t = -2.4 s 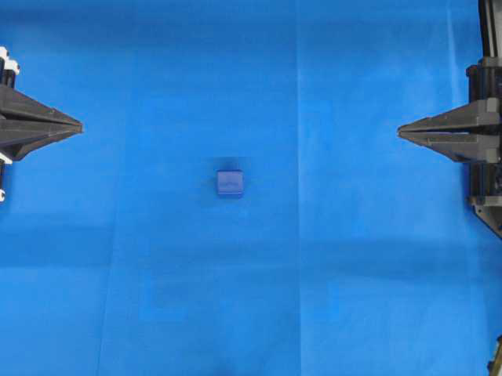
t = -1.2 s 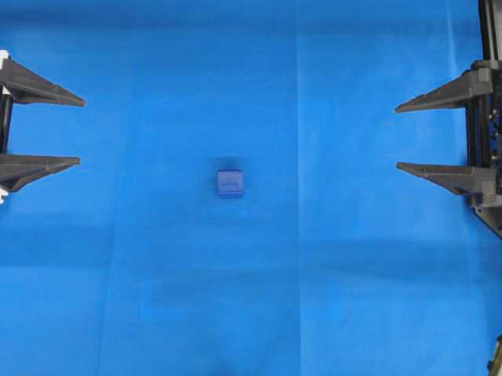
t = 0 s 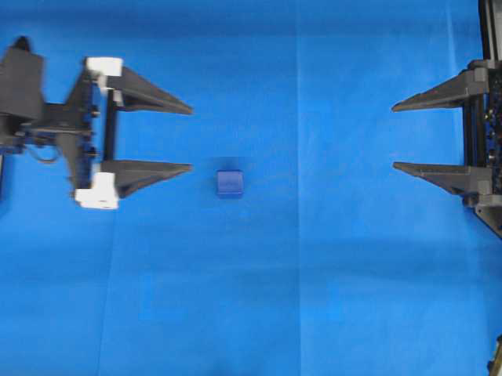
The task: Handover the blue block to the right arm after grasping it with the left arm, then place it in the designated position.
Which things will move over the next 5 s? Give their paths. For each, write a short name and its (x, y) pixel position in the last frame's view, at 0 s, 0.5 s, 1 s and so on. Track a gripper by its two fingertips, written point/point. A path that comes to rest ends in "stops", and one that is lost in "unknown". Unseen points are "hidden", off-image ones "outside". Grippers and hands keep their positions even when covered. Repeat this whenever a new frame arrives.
robot's left gripper: (193, 102)/(189, 174) (242, 104)/(242, 174) (245, 122)/(248, 186) (245, 143)/(246, 206) (246, 143)/(247, 206) (246, 143)/(247, 206) (246, 143)/(246, 206) (244, 146)/(245, 208) (241, 158)/(242, 213) (241, 166)/(244, 217) (241, 169)/(243, 219)
robot's right gripper: (404, 173)/(397, 100) (404, 173)/(397, 100) (401, 174)/(394, 101) (399, 175)/(393, 102) (399, 175)/(392, 102) (399, 175)/(392, 102) (398, 175)/(391, 103) (397, 175)/(390, 103) (394, 176)/(387, 105) stops

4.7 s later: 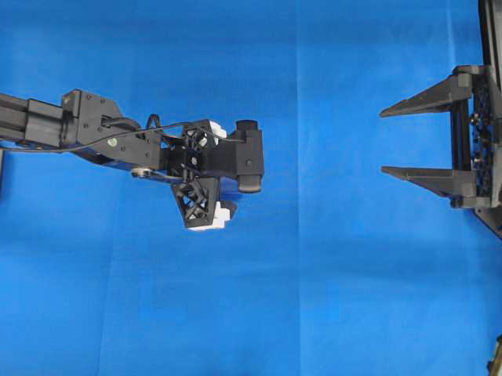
blue block: (230, 183) (230, 183) (230, 183) (228, 181) (218, 170) (210, 155) (208, 153) (208, 153) (208, 153) (203, 145) (190, 133)
robot's left gripper: (241, 169)/(244, 219) (241, 170)/(243, 218) (241, 184)/(241, 211) (235, 183)/(236, 210) (231, 165)/(231, 195) (223, 145)/(223, 180) (222, 145)/(222, 180) (223, 145)/(223, 180) (223, 145)/(223, 180) (220, 135)/(219, 172) (203, 120)/(201, 158)

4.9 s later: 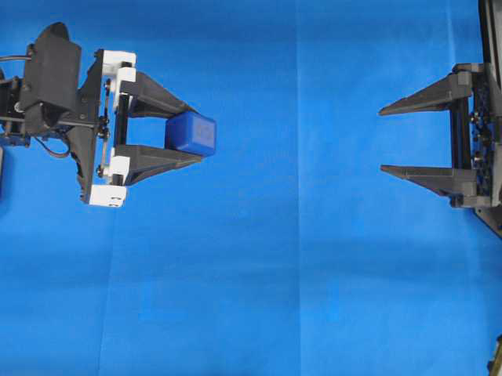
robot's right gripper: (389, 176)/(383, 105) (389, 176)/(383, 103) (383, 173)/(384, 93) (366, 164)/(366, 109) (363, 162)/(362, 114) (363, 162)/(362, 113) (363, 162)/(362, 113) (363, 163)/(362, 114) (310, 159)/(300, 110) (223, 164)/(200, 118) (180, 163)/(152, 118)

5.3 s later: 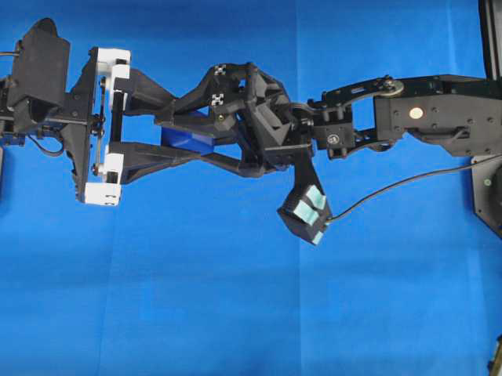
blue block: (187, 132) (187, 135) (187, 135) (189, 138) (218, 138) (246, 138) (275, 138) (281, 131) (287, 125) stops
robot's left gripper: (200, 117)/(198, 155) (200, 121)/(197, 159) (200, 117)/(197, 165) (199, 108)/(195, 179) (163, 103)/(156, 175) (154, 103)/(147, 175) stops
robot's right gripper: (180, 159)/(153, 116) (177, 145)/(163, 123) (177, 146)/(163, 124) (179, 147)/(165, 125) (239, 147)/(229, 124) (264, 146)/(256, 122) (263, 150)/(257, 116) (270, 148)/(269, 111) stops

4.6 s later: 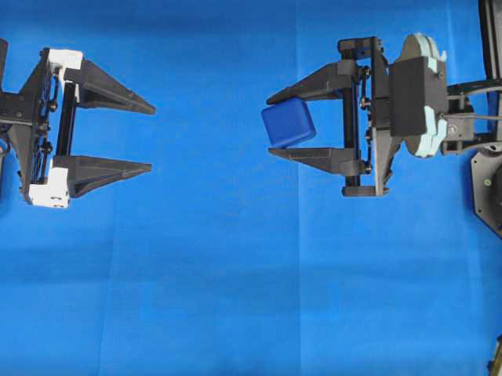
blue block: (288, 123) (288, 123) (294, 130) (300, 136) (311, 139) (315, 139) (314, 141) (279, 161) (255, 170) (231, 179) (221, 182)
robot's right gripper: (273, 146)/(272, 110) (273, 146)/(272, 110) (273, 146)/(272, 110) (280, 154)/(282, 119) (298, 160)/(302, 128) (299, 161)/(303, 129) (299, 162)/(303, 131) (267, 182)/(270, 154) (235, 186)/(237, 161) (216, 199)/(218, 176) (213, 201)/(216, 179)

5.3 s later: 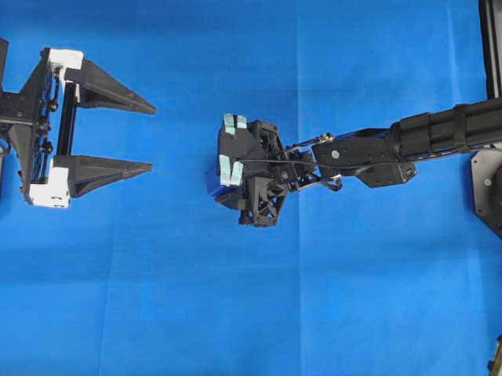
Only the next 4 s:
blue block: (220, 182) (221, 183) (212, 185) stops
robot's right gripper: (212, 200)/(216, 177) (209, 211)/(218, 166) (211, 206)/(221, 162) (238, 184)/(251, 133) (287, 160)/(301, 104) (299, 156)/(312, 99) (295, 154)/(302, 92) (307, 150)/(308, 82) (307, 151)/(308, 84)

